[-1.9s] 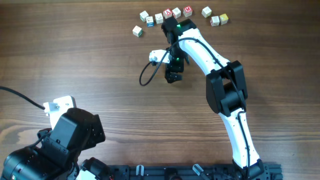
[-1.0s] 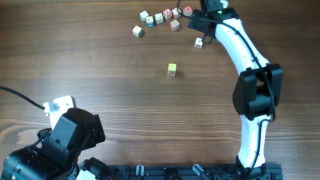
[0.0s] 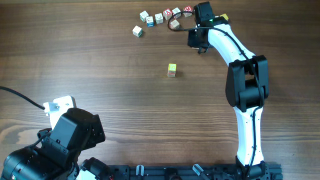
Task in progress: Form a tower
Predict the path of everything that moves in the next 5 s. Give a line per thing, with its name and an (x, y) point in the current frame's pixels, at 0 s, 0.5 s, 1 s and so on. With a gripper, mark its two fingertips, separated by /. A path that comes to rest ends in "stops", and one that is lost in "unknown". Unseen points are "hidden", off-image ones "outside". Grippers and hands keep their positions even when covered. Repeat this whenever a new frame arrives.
white block with green letter: (196, 45) (186, 50) (189, 50) hidden hidden (181, 48) (180, 46) (174, 57) hidden hidden hidden
robot's right gripper: (192, 43)/(197, 43) (183, 44)/(191, 44) (185, 39)/(198, 38) (184, 52)/(200, 42) (188, 51)/(196, 45) (183, 52)/(187, 49) (180, 41)/(186, 40) (171, 57)/(177, 57) (174, 61)/(180, 61) (172, 62)/(177, 62) (171, 61)/(177, 61)

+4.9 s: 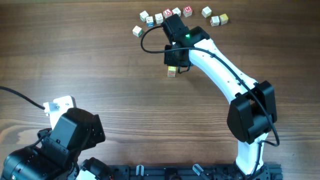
robot's right gripper: (172, 61)/(177, 61) (169, 63)/(175, 64) (171, 64)/(176, 64) (166, 65)/(180, 65) (161, 65)/(185, 66) (162, 70)/(184, 72) (161, 73)/(178, 73) (163, 71)/(175, 71) (166, 71)/(174, 71) (169, 71)/(175, 71) (169, 71)/(175, 71)

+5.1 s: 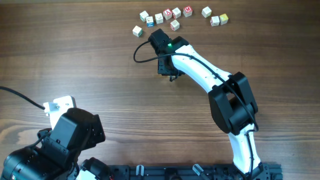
robot's right gripper: (169, 71)/(175, 72) (170, 72)/(175, 72) (170, 73)/(176, 73) (170, 74)/(176, 73) (172, 72)/(178, 72) (172, 75)/(178, 74) (171, 73)/(177, 73) (172, 75)/(178, 74) (170, 75)/(179, 74) (164, 76)/(184, 74) (164, 75)/(181, 73)

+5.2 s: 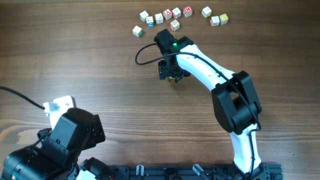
robot's right gripper: (165, 76)/(181, 74) (166, 73)/(184, 70) (166, 75)/(182, 72) (169, 75)/(178, 73) (169, 75)/(175, 74) (170, 70)/(176, 70) (168, 72)/(174, 72) (168, 73)/(174, 74) (165, 73)/(176, 73) (161, 70)/(178, 70) (166, 73)/(177, 72)

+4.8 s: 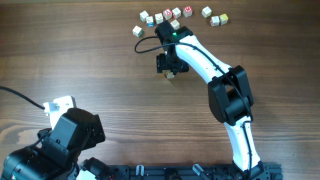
robot's right gripper: (162, 72)/(179, 71) (168, 73)/(176, 72) (168, 73)/(175, 73) (167, 73)/(176, 72) (166, 73)/(177, 73) (168, 73)/(174, 73) (166, 72)/(177, 71) (160, 74)/(182, 67) (154, 49)/(167, 27) (171, 3)/outside outside

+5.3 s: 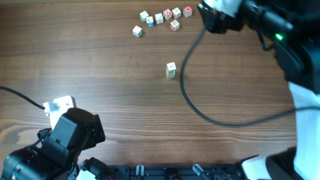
robot's right gripper: (198, 6)/outside (179, 48)/(183, 22) (179, 68)/(171, 44) (178, 75)/(170, 53) (173, 75)/(166, 54) (173, 77)/(166, 56) (173, 78)/(167, 58) (172, 80)/(166, 60) (170, 82)/(166, 64) (170, 79)/(167, 66) (170, 78)/(167, 63)

